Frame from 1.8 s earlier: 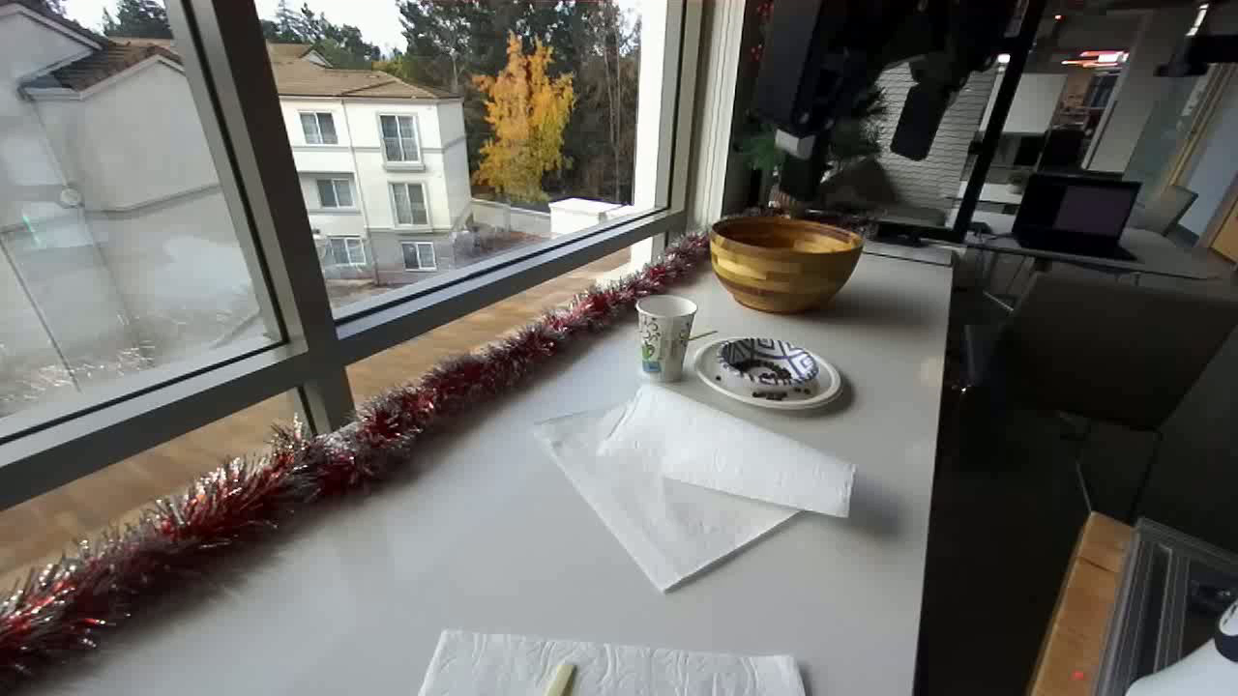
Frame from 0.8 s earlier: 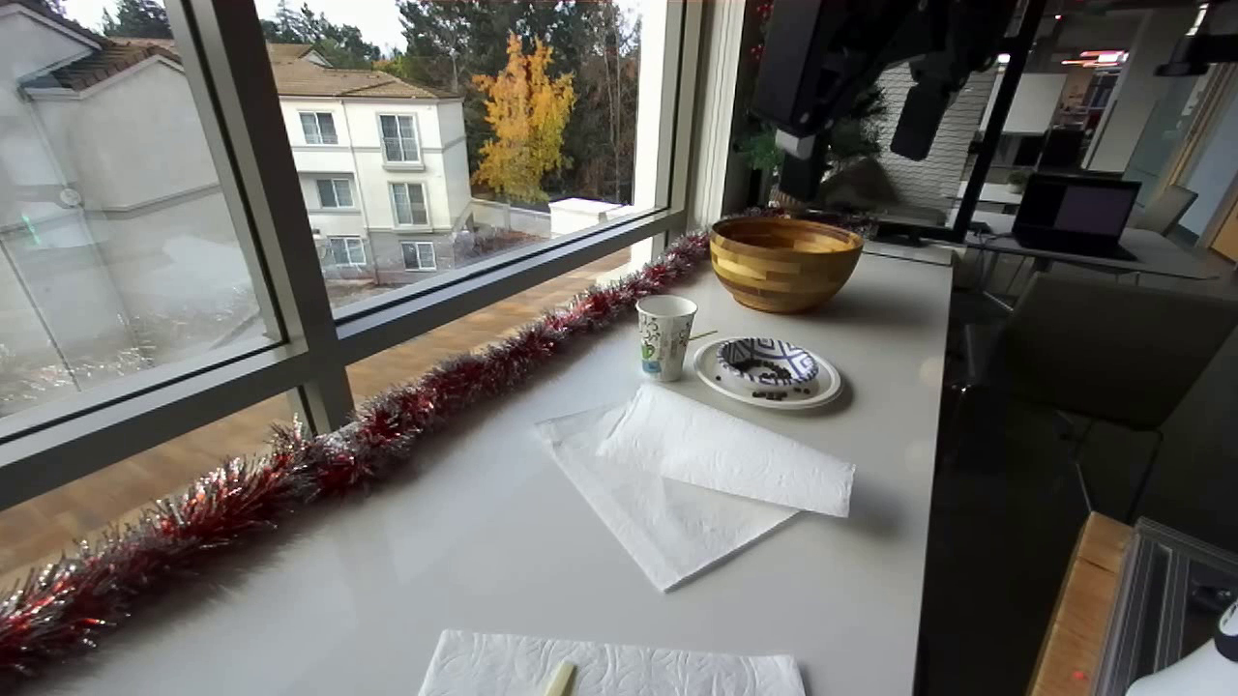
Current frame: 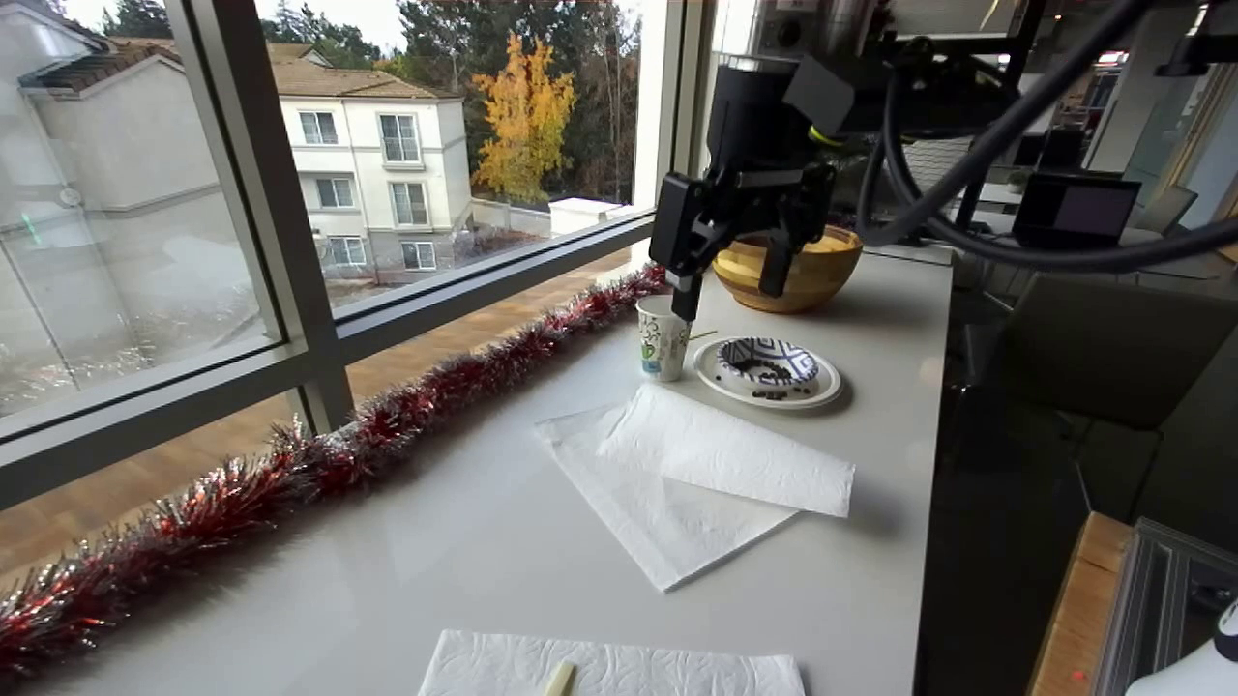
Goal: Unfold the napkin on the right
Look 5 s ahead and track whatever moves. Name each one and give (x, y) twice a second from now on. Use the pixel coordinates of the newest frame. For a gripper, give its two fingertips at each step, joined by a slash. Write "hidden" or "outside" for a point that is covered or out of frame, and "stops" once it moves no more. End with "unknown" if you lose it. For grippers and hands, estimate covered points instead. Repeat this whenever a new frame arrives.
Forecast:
gripper: (767, 295)/(687, 315) (728, 367)/(659, 388) (719, 409)/(664, 443) (738, 425)/(702, 470) (744, 436)/(719, 483) (742, 450)/(729, 478) (748, 439)/(727, 485) (748, 447)/(730, 491) (746, 453)/(733, 485) (739, 458)/(731, 477) (735, 466)/(732, 473)

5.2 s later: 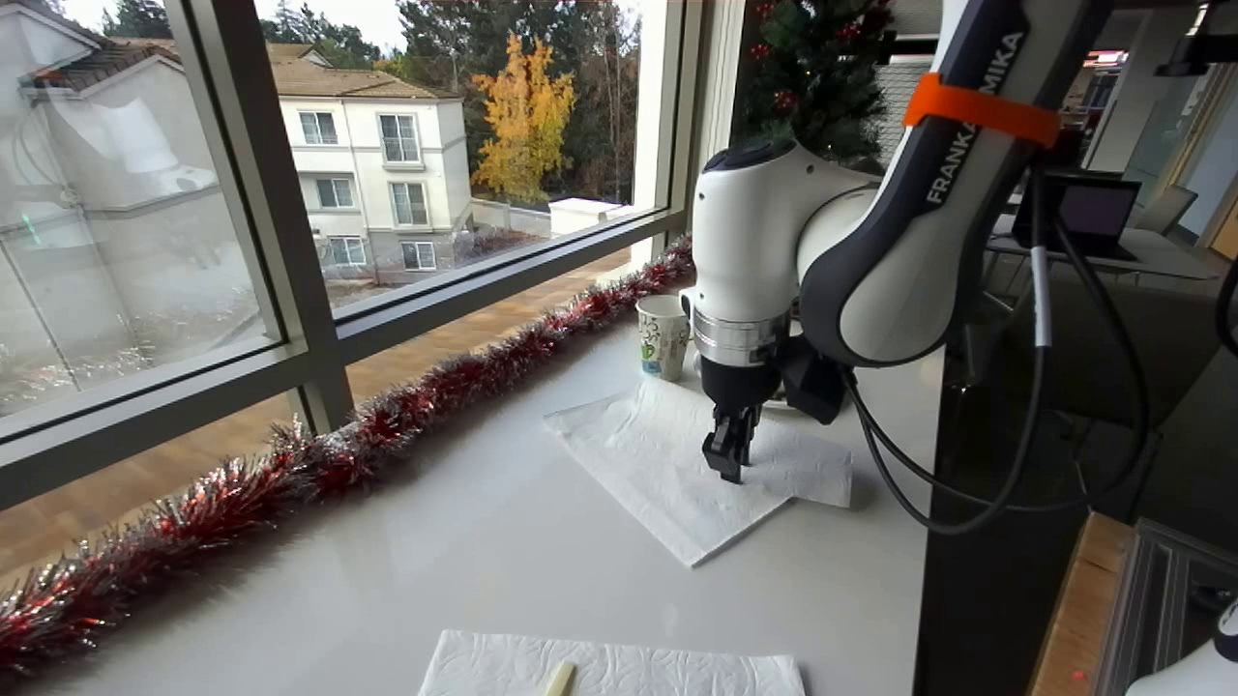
white paper napkin: (694, 464) (692, 468) (697, 461) (695, 459) (681, 464) (655, 424) (633, 354) (638, 312) (643, 270) (672, 298) (656, 373)
gripper: (737, 462)/(730, 478) (743, 453)/(727, 485) (734, 472)/(731, 476) (731, 472)/(729, 476) (692, 445)/(690, 447) (656, 356)/(653, 357) (619, 89)/(616, 85) (616, 30)/(613, 25) (642, 40)/(640, 38) (648, 91)/(645, 91) (641, 187)/(638, 188)

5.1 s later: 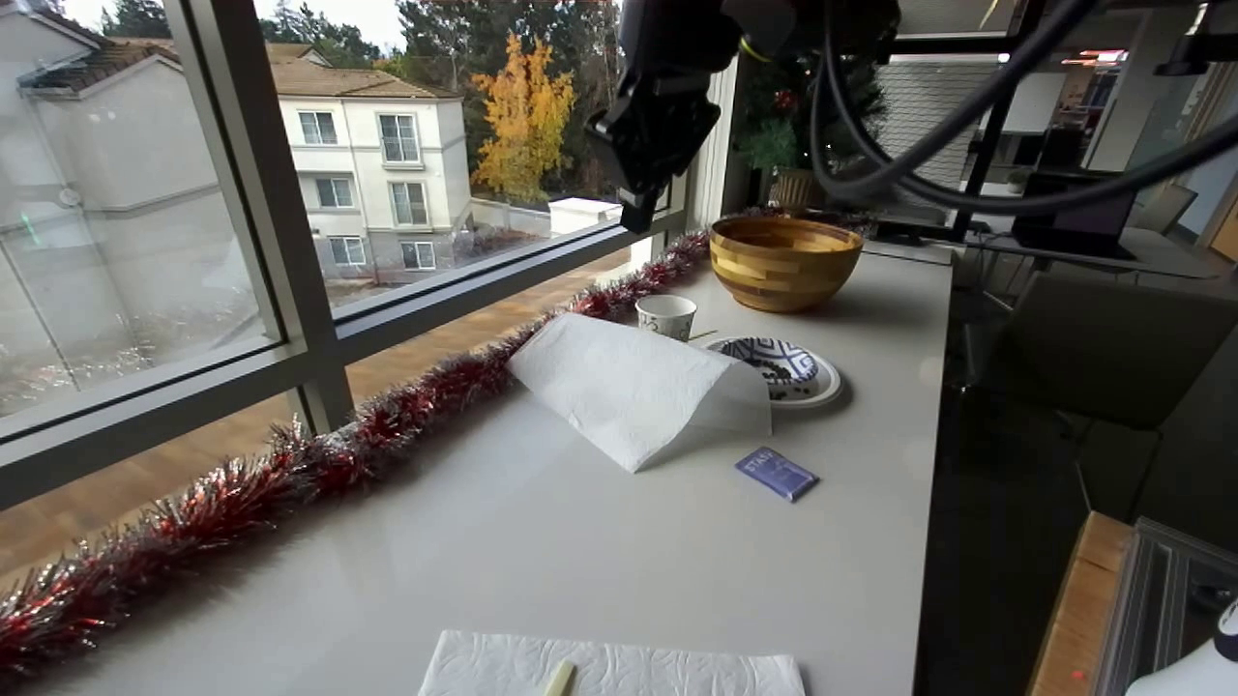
gripper: (637, 228)/(635, 229) (637, 333)/(631, 337) (653, 353)/(615, 380) (679, 369)/(624, 405) (677, 391)/(618, 428) (655, 405)/(597, 442) (640, 435)/(586, 476) (634, 446)/(585, 484) (635, 457)/(600, 482) (625, 469)/(611, 477) (603, 452)/(600, 454)

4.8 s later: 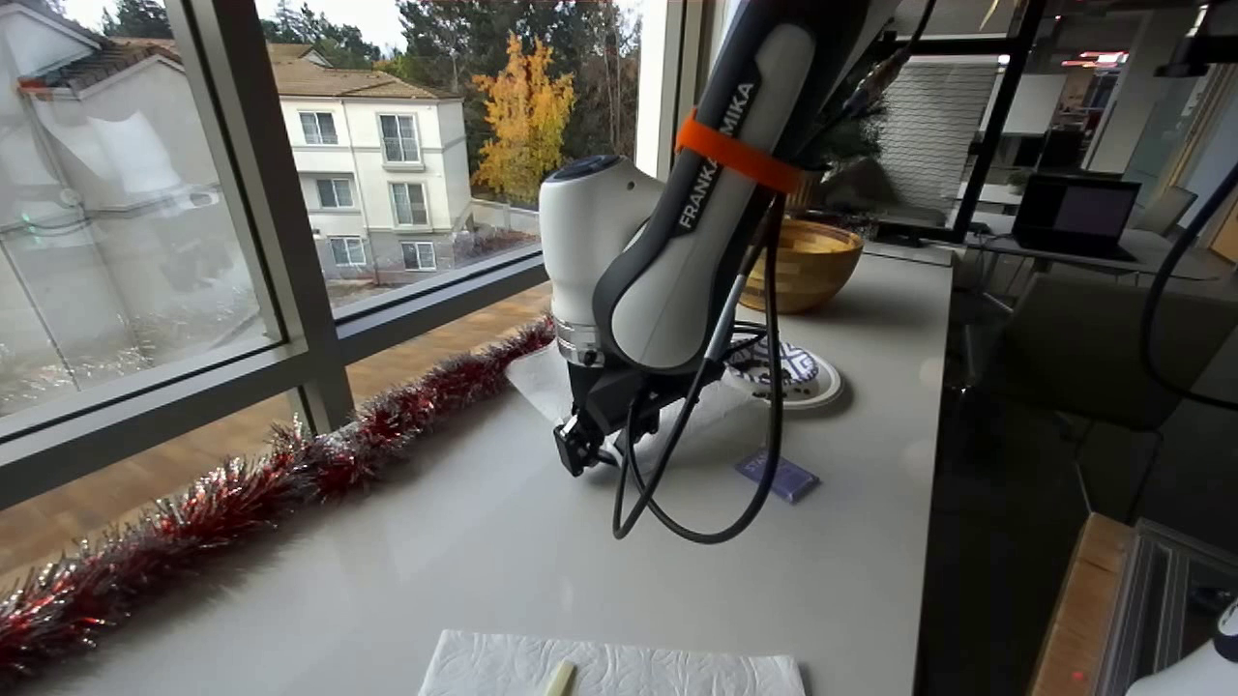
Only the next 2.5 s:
white paper napkin: (632, 392) (604, 400) (561, 465) (546, 520) (544, 543) (544, 543)
gripper: (617, 466)/(612, 468) (569, 452)/(566, 454) (504, 526)/(500, 528) (492, 583)/(480, 593) (543, 496)/(494, 523) (673, 341)/(613, 369)

